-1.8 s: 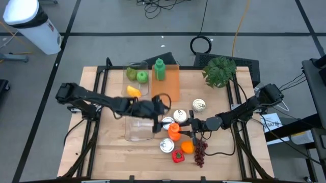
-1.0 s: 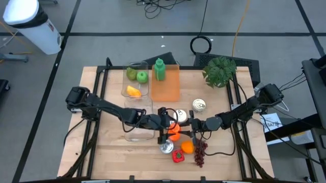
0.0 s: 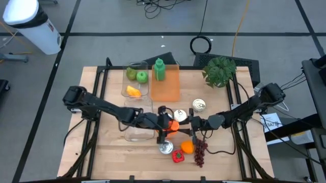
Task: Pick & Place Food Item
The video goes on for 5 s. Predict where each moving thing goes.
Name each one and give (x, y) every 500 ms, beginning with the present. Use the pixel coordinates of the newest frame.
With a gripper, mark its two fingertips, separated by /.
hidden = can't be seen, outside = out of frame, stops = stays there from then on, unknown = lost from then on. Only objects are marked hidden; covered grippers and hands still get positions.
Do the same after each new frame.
orange bottle: (171, 128) (170, 94) (172, 76) (172, 71) (171, 73) (171, 75) stops
robot's left gripper: (177, 119)/(177, 129) (175, 87)/(177, 96) (174, 65)/(178, 71) (174, 61)/(178, 66) (172, 62)/(177, 67) (172, 65)/(178, 71) (173, 66)/(179, 73) (172, 64)/(178, 71) (165, 71)/(171, 80) (150, 90)/(154, 101) (143, 88)/(147, 98)
robot's right gripper: (177, 131)/(177, 126) (181, 129)/(181, 124) (182, 130)/(182, 125) (182, 130)/(182, 125) (182, 130)/(181, 125) (182, 130)/(181, 125) (182, 130)/(181, 125) (182, 130)/(181, 125) (182, 130)/(182, 125) (190, 150)/(187, 143) (202, 161)/(198, 150)

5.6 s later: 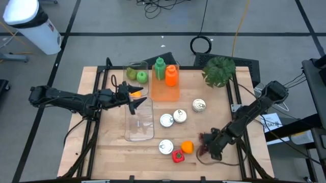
bunch of red grapes: (205, 144) (203, 144) (201, 145) (199, 147) (193, 149) (187, 137) (182, 123) (181, 113) (179, 109) stops
robot's left gripper: (144, 88)/(147, 97) (144, 88)/(147, 97) (144, 88)/(147, 97) (144, 88)/(147, 97) (145, 89)/(149, 98) (157, 102)/(158, 111) (167, 108)/(167, 119) (172, 109)/(171, 120) (172, 104)/(172, 115) (171, 105)/(172, 111) (172, 107)/(172, 107)
robot's right gripper: (210, 152)/(211, 144) (206, 143)/(208, 137) (203, 145)/(205, 139) (202, 146)/(202, 146) (196, 147)/(196, 147) (189, 140)/(189, 140) (185, 117)/(185, 117) (185, 108)/(185, 108) (182, 105)/(182, 105) stops

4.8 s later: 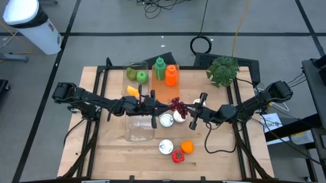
bunch of red grapes: (179, 107) (174, 111) (153, 93) (141, 86) (131, 81) stops
robot's left gripper: (172, 107)/(172, 107) (167, 103)/(167, 103) (145, 88)/(145, 88) (129, 76)/(129, 76) (128, 76)/(128, 76) (129, 77)/(131, 77) (128, 76)/(133, 79) (131, 77)/(137, 81) (133, 79)/(139, 84) stops
robot's right gripper: (181, 105)/(181, 105) (180, 117)/(181, 114) (182, 131)/(181, 118) (182, 130)/(181, 119) (181, 131)/(181, 119) (181, 131)/(181, 119) (181, 132)/(181, 121) (187, 143)/(185, 133) (191, 152)/(189, 141) stops

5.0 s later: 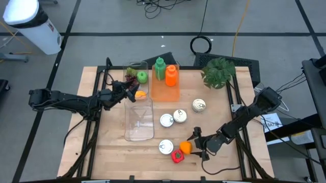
robot's left gripper: (134, 80)/(140, 84) (134, 80)/(140, 84) (134, 80)/(140, 84) (140, 85)/(143, 91) (157, 108)/(156, 119) (181, 130)/(178, 142) (181, 143)/(174, 155) (185, 141)/(179, 154) (187, 141)/(181, 154) (187, 142)/(184, 148) (187, 128)/(187, 143)
robot's right gripper: (190, 153)/(187, 141) (188, 154)/(185, 144) (187, 152)/(185, 146) (187, 152)/(185, 145) (187, 147)/(185, 140) (188, 148)/(186, 141) (189, 150)/(186, 143) (188, 150)/(186, 143) (187, 147)/(185, 140) stops

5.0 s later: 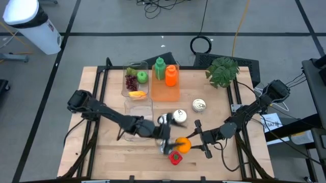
orange fruit: (183, 145) (184, 146) (186, 149) (188, 151) (188, 150) (187, 148) (184, 136) (167, 105) (148, 83) (146, 85) (145, 87)
robot's left gripper: (187, 128)/(187, 143) (185, 143)/(178, 159) (188, 141)/(182, 156) (191, 142)/(185, 156) (190, 143)/(185, 155) (187, 141)/(182, 153) (187, 133)/(185, 145) (162, 98)/(166, 107) (142, 79)/(149, 84) (138, 82)/(144, 85) (139, 85)/(146, 88)

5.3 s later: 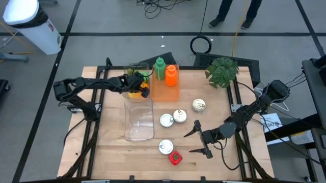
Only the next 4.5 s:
robot's left gripper: (139, 84)/(148, 90) (140, 81)/(148, 87) (147, 80)/(152, 89) (147, 79)/(152, 89) (147, 79)/(152, 88) (147, 79)/(152, 88) (148, 88)/(153, 97) (155, 114)/(155, 126) (163, 146)/(162, 162) (169, 148)/(169, 163)
robot's right gripper: (188, 151)/(183, 137) (188, 151)/(183, 137) (185, 157)/(181, 145) (182, 162)/(176, 151) (179, 160)/(174, 149) (178, 156)/(176, 153) (177, 155)/(176, 154) (177, 157)/(175, 153) stops

